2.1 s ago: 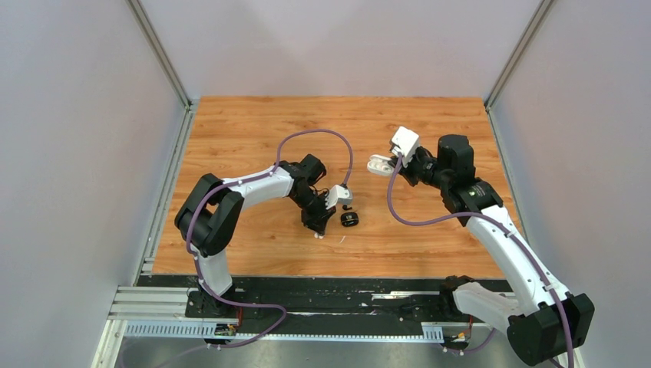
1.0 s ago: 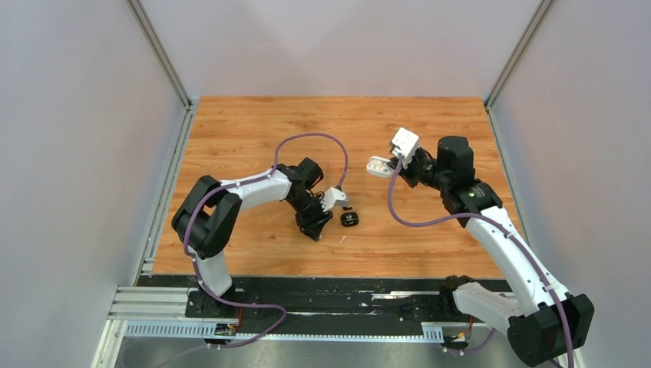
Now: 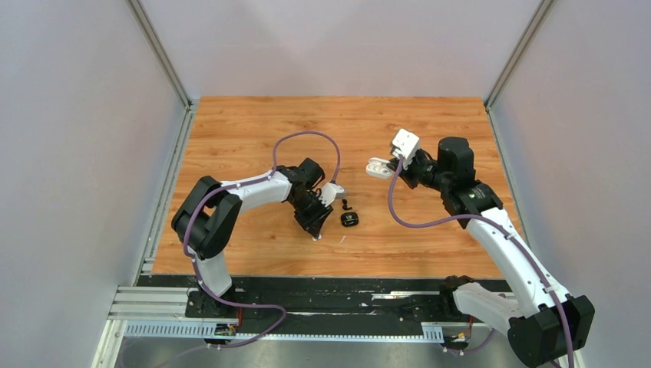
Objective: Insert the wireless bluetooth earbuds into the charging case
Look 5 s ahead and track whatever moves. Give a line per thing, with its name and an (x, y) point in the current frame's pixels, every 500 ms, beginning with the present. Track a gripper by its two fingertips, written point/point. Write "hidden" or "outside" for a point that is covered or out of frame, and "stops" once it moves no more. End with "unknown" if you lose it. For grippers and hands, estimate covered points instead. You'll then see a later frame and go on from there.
white charging case: (379, 169) (380, 171) (374, 181) (355, 198) (348, 189) (348, 189) (348, 189) (346, 187) stops
white earbud: (317, 237) (319, 235) (322, 220) (332, 197) hidden hidden hidden hidden hidden hidden hidden
robot's left gripper: (314, 232)/(317, 236) (318, 238)/(318, 238) (321, 216)/(321, 216) (334, 188)/(334, 188) (341, 187)/(341, 187) (342, 188)/(342, 188) (339, 183)/(339, 183) (335, 188)/(335, 188) (335, 185)/(335, 185) (336, 184)/(336, 184) (336, 178)/(337, 185)
robot's right gripper: (388, 164)/(389, 163) (389, 166)/(390, 165) (382, 180)/(383, 178) (361, 191)/(362, 189) (353, 182)/(354, 180) (353, 184)/(353, 182) (353, 184)/(354, 182) (351, 181)/(352, 179) stops

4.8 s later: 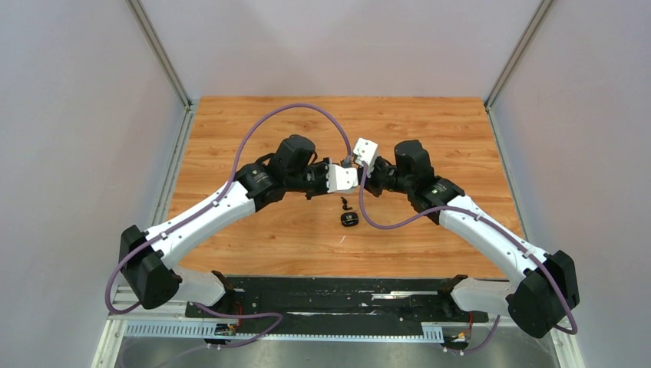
white charging case: (345, 184) hidden (341, 181) (339, 173) (337, 169) (336, 169) (337, 170) (338, 175) (337, 176) (334, 171) (328, 163)
white earbud: hidden hidden (337, 184) (335, 175) (333, 171) (332, 170) (334, 171) (335, 176) hidden hidden hidden
robot's left gripper: (335, 181)/(336, 184) (339, 178)/(339, 185) (308, 147)/(318, 177) (322, 178)/(329, 195) (330, 174)/(334, 187) (333, 169)/(339, 182) (336, 173)/(338, 178) (335, 178)/(337, 183) (335, 178)/(336, 182) (335, 171)/(337, 173) (327, 165)/(330, 166)
robot's right gripper: (349, 179)/(349, 177) (348, 178)/(348, 177) (347, 176)/(348, 174) (346, 167)/(347, 166) (345, 163)/(346, 161) (343, 165)/(344, 164) (343, 167)/(346, 162) (352, 200)/(356, 174) (336, 200)/(337, 175) (336, 192)/(340, 169) (343, 182)/(351, 159)

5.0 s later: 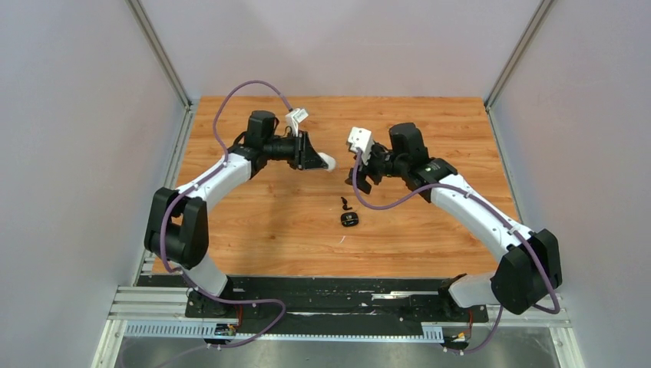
white charging case: (325, 162) (305, 165) (294, 167) stops
robot's left gripper: (323, 164)/(326, 165) (296, 170)/(301, 169) (275, 169)/(291, 165) (263, 168)/(280, 163) (270, 185)/(286, 179) (273, 190)/(288, 184) (265, 189)/(281, 182) (260, 195)/(277, 187) (261, 197)/(277, 189) stops
robot's right gripper: (346, 181)/(354, 158) (357, 206)/(362, 191) (360, 221)/(360, 209) (357, 228)/(355, 215) (355, 227)/(353, 212) (355, 214)/(357, 200) (338, 213)/(350, 200) (336, 224)/(349, 214) (335, 228)/(348, 219) (333, 225)/(349, 216) (334, 220)/(346, 214)

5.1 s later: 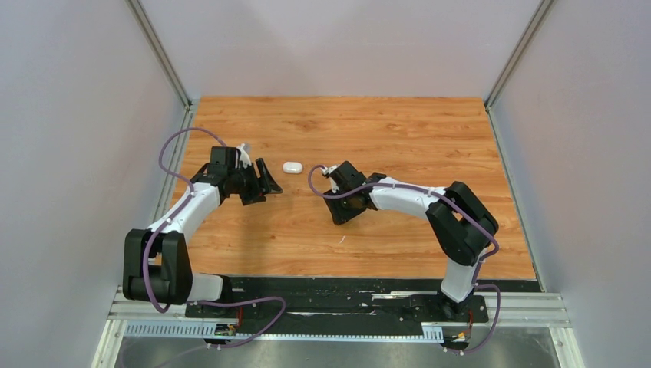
black charging case: (341, 217) (341, 216) (344, 215) (352, 223) hidden hidden hidden (332, 192) (332, 185) (332, 175) (332, 172)
robot's left gripper: (266, 198)/(281, 190) (269, 197)/(284, 190) (270, 198)/(285, 190) (290, 192)/(302, 188) (325, 200)/(332, 201) (333, 198)/(337, 200) (336, 198)/(338, 199) (330, 195)/(330, 199) (329, 175)/(330, 181) stops
robot's right gripper: (337, 222)/(348, 215) (336, 222)/(353, 213) (339, 218)/(351, 213) (352, 231)/(360, 221) (341, 212)/(344, 197) (335, 204)/(339, 190) (334, 205)/(337, 191) (336, 184)/(345, 162) (341, 180)/(342, 157) (335, 179)/(335, 164) (333, 173)/(335, 163)

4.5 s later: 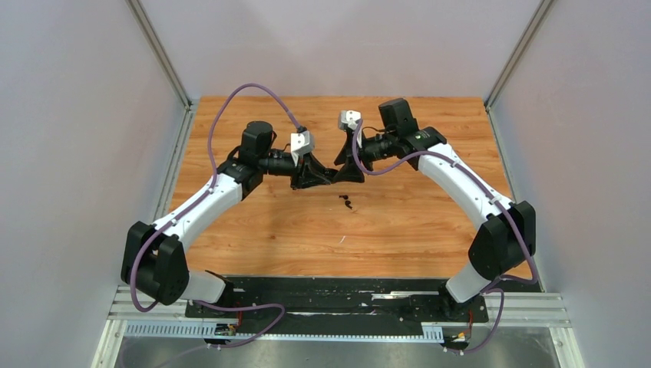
robot's left gripper: (330, 175)/(331, 181) (329, 171)/(330, 177) (329, 168)/(330, 175) (332, 170)/(333, 176) (332, 168)/(334, 174) (329, 165)/(333, 177) (314, 142)/(320, 152) (318, 153)/(324, 157) (323, 161)/(328, 164) stops
robot's right gripper: (334, 178)/(335, 164) (333, 173)/(335, 163) (335, 166)/(338, 154) (336, 161)/(340, 148) (337, 163)/(339, 156) (338, 160)/(339, 158) (339, 158)/(339, 157) (332, 163)/(332, 161) (328, 161)/(328, 159) stops

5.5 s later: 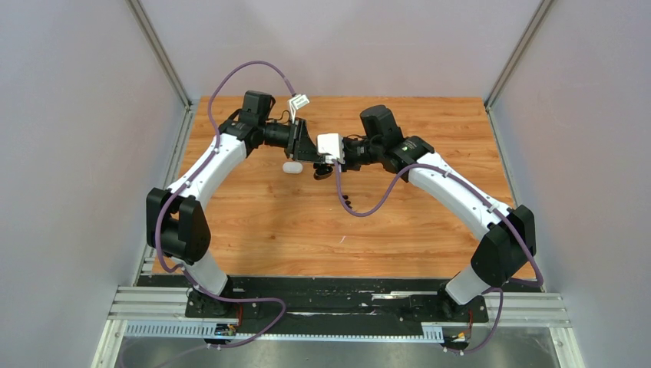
robot's left gripper: (323, 159)/(326, 160) (323, 159)/(325, 161) (322, 162)/(324, 163) (323, 161)/(324, 162) (322, 158)/(323, 160) (317, 160)/(319, 162) (310, 162)/(312, 164) stops
robot's right gripper: (325, 162)/(325, 160) (325, 163)/(325, 161) (324, 161)/(324, 160) (324, 160)/(324, 158) (339, 155)/(340, 144) (355, 186)/(357, 177) (353, 202)/(353, 194) (353, 204)/(353, 198) (351, 207)/(351, 203) stops

